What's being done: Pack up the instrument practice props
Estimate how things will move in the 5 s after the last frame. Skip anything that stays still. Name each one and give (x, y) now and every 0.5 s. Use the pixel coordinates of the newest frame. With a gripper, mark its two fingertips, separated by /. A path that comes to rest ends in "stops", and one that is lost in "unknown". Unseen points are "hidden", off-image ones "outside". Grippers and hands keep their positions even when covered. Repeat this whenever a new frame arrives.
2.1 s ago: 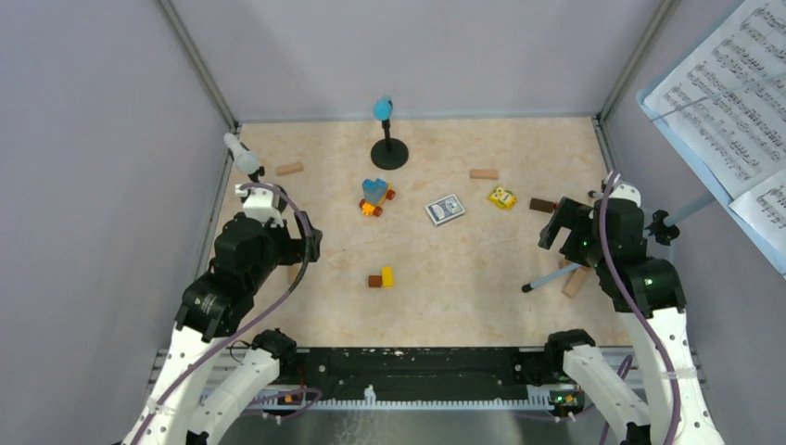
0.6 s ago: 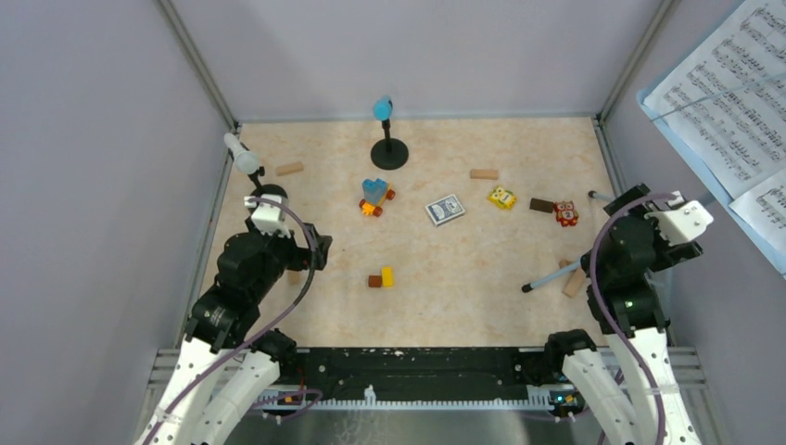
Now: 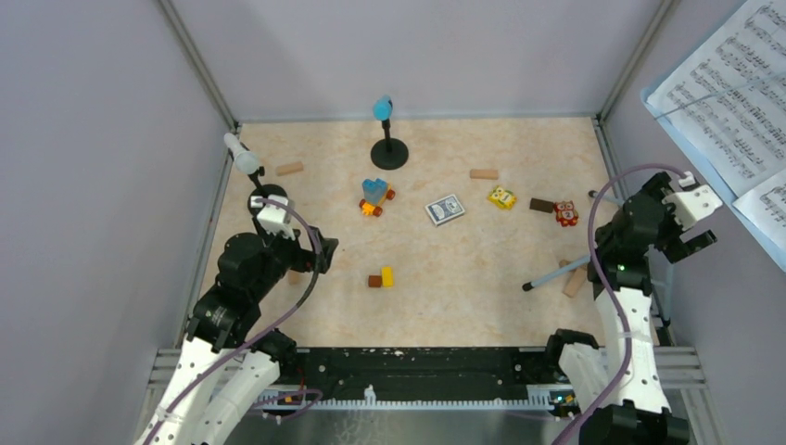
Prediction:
light blue tripod music stand: (715, 159) (711, 159) (699, 143) (641, 123) (556, 125) (444, 131) (412, 130) (389, 129) stops
sheet music page: (744, 93) (741, 92) (721, 76) (615, 49) (500, 64) (370, 81) (349, 76) (333, 71) stops
sheet music page: (775, 214) (774, 214) (770, 185) (740, 77) (668, 64) (548, 63) (508, 55) (478, 49) stops
robot's left gripper: (301, 230)/(337, 238) (304, 229)/(339, 238) (305, 230)/(340, 239) (304, 229)/(338, 239) (301, 229)/(336, 238) (298, 228)/(334, 237) (297, 228)/(333, 237) (297, 228)/(333, 237) (299, 228)/(334, 237) (314, 214)/(346, 226) (346, 197)/(371, 217)
robot's right gripper: (674, 195)/(702, 233) (671, 184)/(692, 210) (672, 187)/(677, 191) (610, 149)/(616, 151) (514, 144)/(521, 144) (433, 156)/(439, 155) (405, 160)/(411, 158) (390, 154)/(395, 153) (387, 171)/(417, 162) (416, 214)/(433, 208) (435, 213)/(443, 218)

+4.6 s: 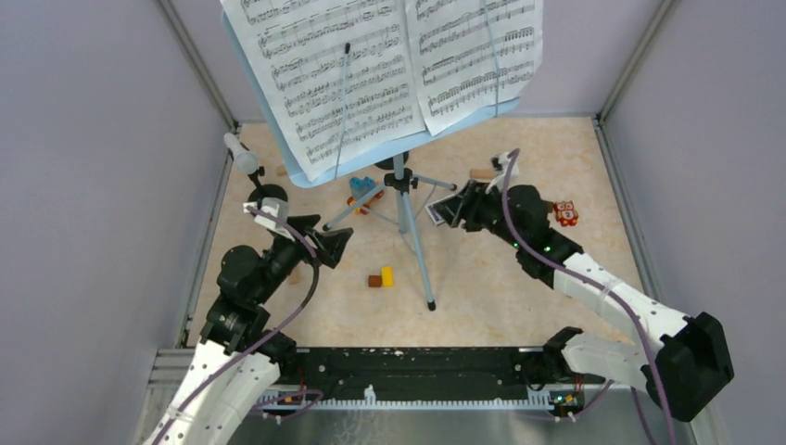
robot's left gripper: (321, 215)/(352, 227) (355, 186)/(379, 209) (391, 142)/(408, 171) (409, 145)/(417, 163) (415, 154)/(417, 161) stops
robot's right gripper: (434, 206)/(447, 206) (434, 215)/(442, 220) (437, 224)/(446, 229) (436, 218)/(443, 224) (421, 183)/(424, 194) (417, 177)/(419, 184) (413, 176)/(413, 178) (412, 177)/(413, 178) (410, 178)/(410, 178) (406, 196)/(406, 196) (407, 217)/(412, 211)

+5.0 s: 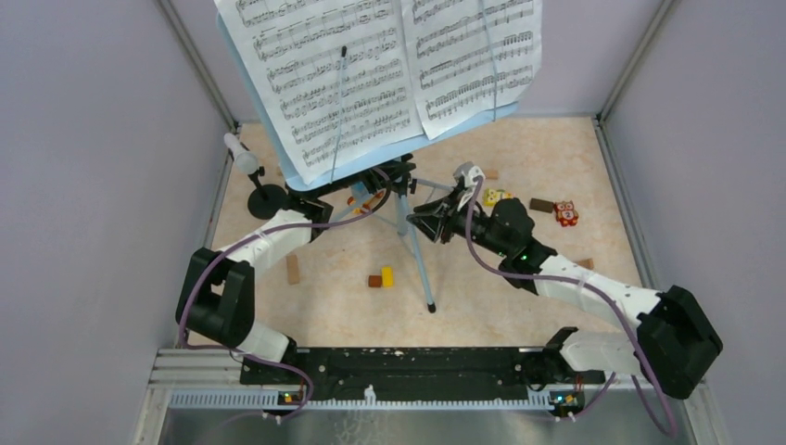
robot's left gripper: (413, 158)/(415, 165) (412, 157)/(418, 175) (383, 162)/(403, 194) (294, 212)/(326, 223) (216, 151)/(251, 167) (297, 116)/(326, 126) (270, 118)/(300, 129) (269, 121)/(302, 128) (273, 124)/(306, 130) (283, 117)/(315, 124) (304, 109)/(324, 116)
robot's right gripper: (409, 215)/(414, 209) (438, 193)/(445, 192) (462, 204)/(473, 200) (478, 207)/(490, 202) (471, 187)/(480, 183) (473, 176)/(480, 174) (475, 181)/(481, 179) (474, 184)/(481, 183) (472, 188)/(479, 187) (472, 193)/(479, 191) (463, 194)/(465, 186)

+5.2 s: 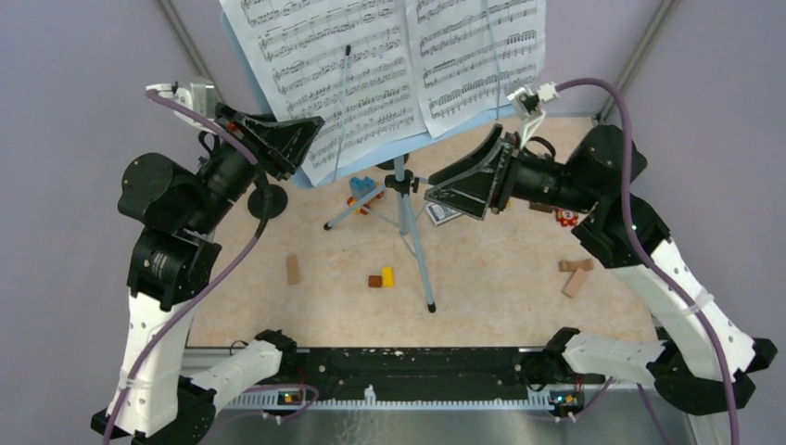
sheet music page: (328, 71) (326, 71) (319, 71) (315, 71) (303, 71) (181, 95) (211, 153) (261, 215) (305, 254) (310, 242) (310, 252)
robot's left gripper: (311, 109)/(323, 114) (317, 111)/(317, 111) (312, 114)/(312, 114) (314, 114)/(314, 114) (304, 116)/(304, 116) (218, 150)/(218, 150) (197, 229)/(197, 229) (267, 252)/(267, 252) (310, 240)/(310, 240) (307, 252)/(307, 251) (271, 253)/(296, 233)
robot's right gripper: (426, 192)/(429, 180) (386, 123)/(394, 116) (345, 109)/(353, 105) (329, 100)/(333, 98) (332, 106)/(332, 106) (333, 104)/(333, 104) (334, 108)/(337, 104) (370, 153)/(376, 139) (420, 211)/(425, 193) (432, 227)/(441, 212) (441, 230)/(453, 217)

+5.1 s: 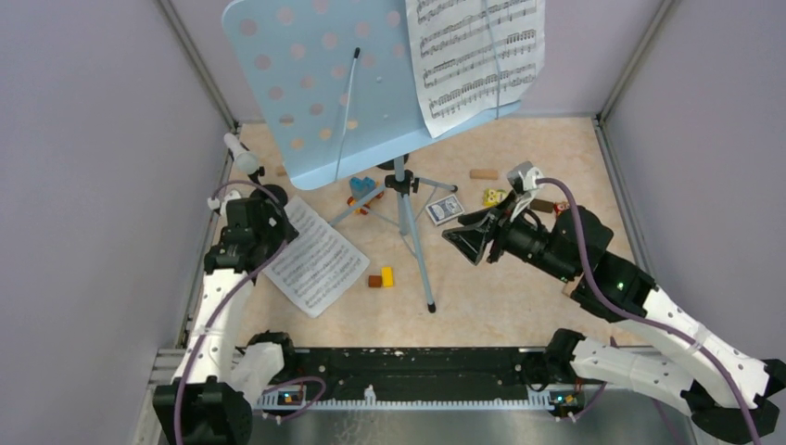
robot's left gripper: (264, 252)/(291, 230) (163, 196)/(206, 175) (192, 121)/(235, 173) (399, 110)/(423, 157) (412, 52)/(454, 93) (405, 26)/(457, 71) (391, 2)/(449, 33) (402, 2)/(458, 28) (415, 9)/(466, 34) (435, 22)/(473, 47) (427, 23)/(469, 46)
robot's right gripper: (444, 230)/(457, 219) (479, 198)/(499, 189) (493, 200)/(512, 189) (514, 203)/(533, 192) (483, 186)/(508, 174) (471, 209)/(493, 196) (469, 219)/(489, 205) (468, 220)/(489, 206) (465, 222)/(485, 208) (464, 224)/(484, 209) (465, 218)/(486, 203)

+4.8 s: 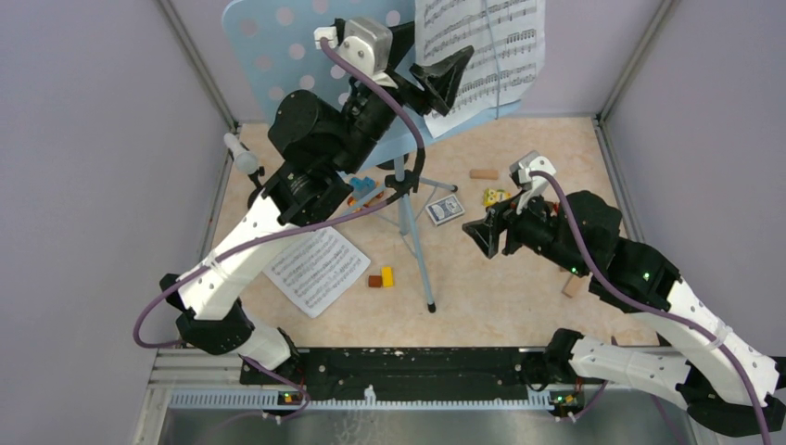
sheet music page: (479, 50) (479, 50) (480, 49) (477, 47) (476, 47) (474, 46) (449, 43) (354, 43) (206, 97) (207, 179) (295, 238)
robot's left gripper: (427, 21)/(472, 46) (433, 32)/(462, 47) (445, 46)/(446, 46) (444, 45)/(444, 45) (444, 46)/(444, 46) (444, 47)/(444, 47) (438, 42)/(438, 42) (324, 48)/(324, 48) (218, 139)/(218, 139) (215, 212)/(215, 212) (306, 243)/(306, 243)
robot's right gripper: (464, 223)/(484, 209) (472, 208)/(492, 193) (493, 145)/(523, 127) (479, 74)/(512, 57) (478, 58)/(492, 51) (480, 48)/(480, 48) (484, 49)/(484, 49) (485, 49)/(485, 49) (487, 51)/(487, 51) (479, 77)/(496, 68) (497, 126)/(516, 116)

